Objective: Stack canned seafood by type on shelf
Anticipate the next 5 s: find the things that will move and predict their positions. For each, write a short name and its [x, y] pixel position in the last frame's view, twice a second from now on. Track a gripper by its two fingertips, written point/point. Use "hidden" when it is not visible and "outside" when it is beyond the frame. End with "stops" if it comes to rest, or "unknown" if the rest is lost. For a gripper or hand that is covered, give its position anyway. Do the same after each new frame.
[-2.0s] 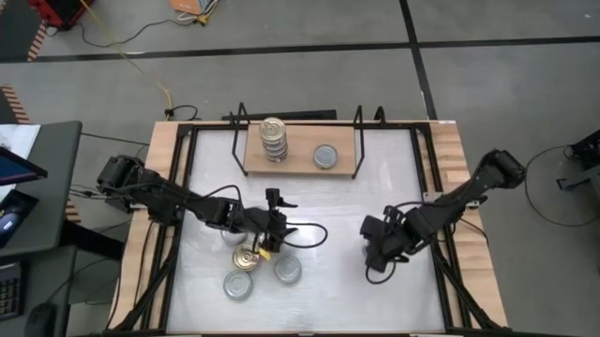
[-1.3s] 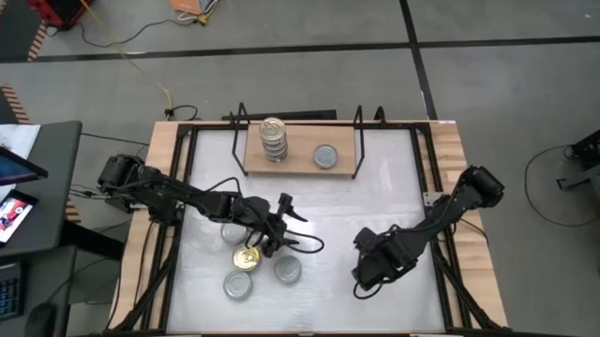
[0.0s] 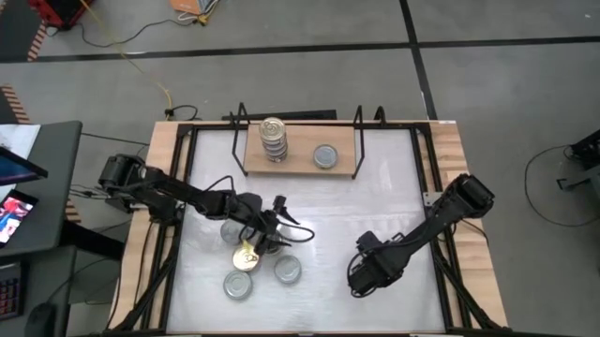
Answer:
silver can: hidden hidden [332, 186] [325, 166] [321, 154] hidden hidden hidden [325, 151] stops
robot's left gripper: [300, 226]/[292, 245] [289, 226]/[283, 246] [277, 228]/[273, 249] [271, 227]/[268, 247] [269, 226]/[268, 245] [269, 225]/[268, 245] [269, 225]/[268, 245] [269, 225]/[267, 245] [269, 241]/[262, 262] [269, 235]/[265, 256] [269, 226]/[267, 246]
robot's right gripper: [376, 258]/[385, 251] [362, 239]/[367, 231] [337, 189]/[340, 180] [327, 160]/[329, 151] [328, 152]/[329, 143] [328, 155]/[330, 145] [328, 163]/[331, 149] [328, 165]/[331, 151] [322, 212]/[325, 196] [294, 257]/[296, 241] [288, 271]/[288, 256]

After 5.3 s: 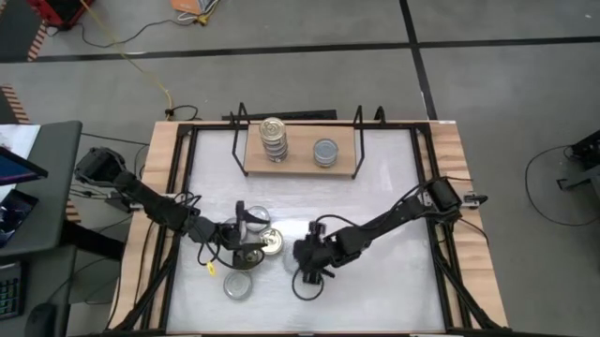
silver can: [296, 262] hidden [324, 222] [327, 221] [338, 221] hidden hidden hidden hidden hidden [323, 165]
robot's left gripper: [270, 223]/[269, 244] [271, 225]/[269, 245] [271, 227]/[268, 247] [271, 227]/[268, 247] [271, 227]/[268, 248] [271, 227]/[268, 248] [271, 228]/[268, 249] [268, 233]/[265, 254] [265, 240]/[261, 261] stops
robot's right gripper: [301, 257]/[303, 244] [327, 223]/[331, 213] [334, 228]/[341, 220] [333, 221]/[340, 213] [350, 219]/[356, 212] [351, 217]/[356, 210] [337, 216]/[338, 201] [351, 212]/[344, 194] [359, 202]/[353, 191] [340, 210]/[340, 201] [324, 163]/[327, 156]

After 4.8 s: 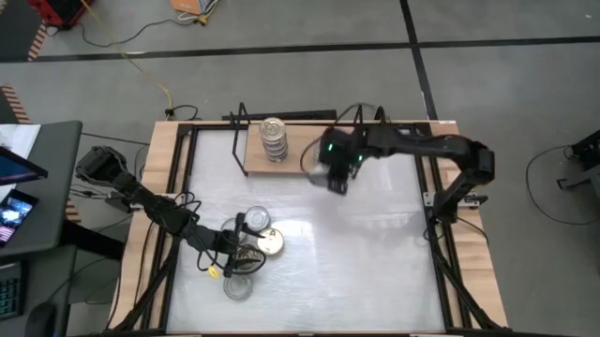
silver can: [322, 175] [324, 147] stops
robot's right gripper: [328, 179]/[330, 171] [329, 150]/[334, 146] [327, 149]/[333, 145] [329, 148]/[336, 144] [328, 148]/[336, 142] [324, 147]/[333, 140] [324, 148]/[334, 141] [327, 146]/[337, 138] [320, 163]/[327, 152] [301, 210]/[304, 194] [296, 235]/[295, 218]

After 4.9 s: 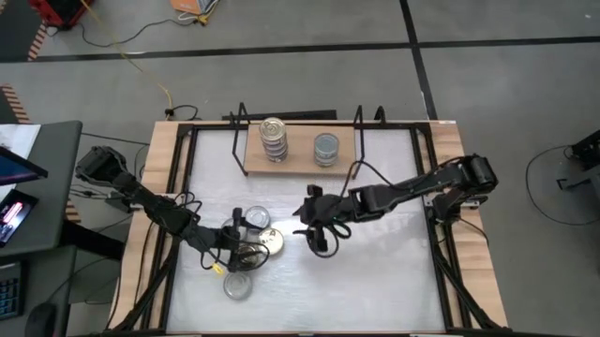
gold pull-tab can: [271, 242] [271, 242] [274, 241] [294, 237] [299, 234] [301, 230] [303, 227] [303, 227] [306, 221] [306, 218] [304, 224]
robot's left gripper: [265, 230]/[263, 251] [271, 224]/[272, 244] [278, 225]/[275, 244] [307, 216]/[305, 234] [294, 230]/[288, 248] [296, 234]/[293, 247] [301, 213]/[300, 224] [301, 238]/[297, 248] [303, 227]/[300, 233] [304, 226]/[304, 227] [299, 235]/[299, 236]
robot's right gripper: [293, 232]/[293, 215] [312, 237]/[311, 221] [322, 240]/[323, 224] [329, 241]/[333, 225] [336, 235]/[343, 220] stops

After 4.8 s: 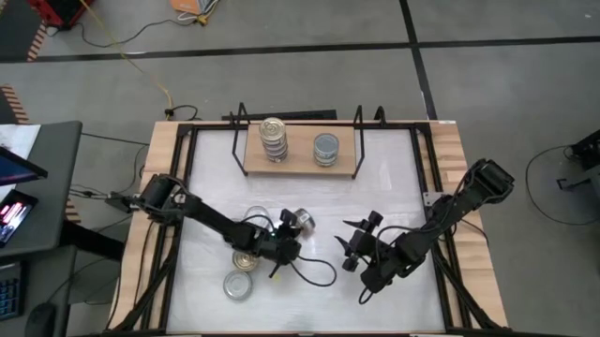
gold pull-tab can: [303, 223] [306, 226] [307, 227] [307, 227] hidden hidden hidden [276, 211] [267, 148] [271, 140] [274, 132]
robot's left gripper: [301, 230]/[301, 231] [298, 240]/[298, 242] [310, 225]/[306, 241] [313, 223]/[305, 236] [316, 221]/[305, 236] [308, 212]/[297, 228] [297, 214]/[288, 227] [279, 212]/[273, 221] [273, 129]/[276, 141] [276, 113]/[281, 121] [275, 114]/[280, 118]
robot's right gripper: [335, 235]/[343, 220] [335, 235]/[343, 221] [336, 247]/[342, 232] stops

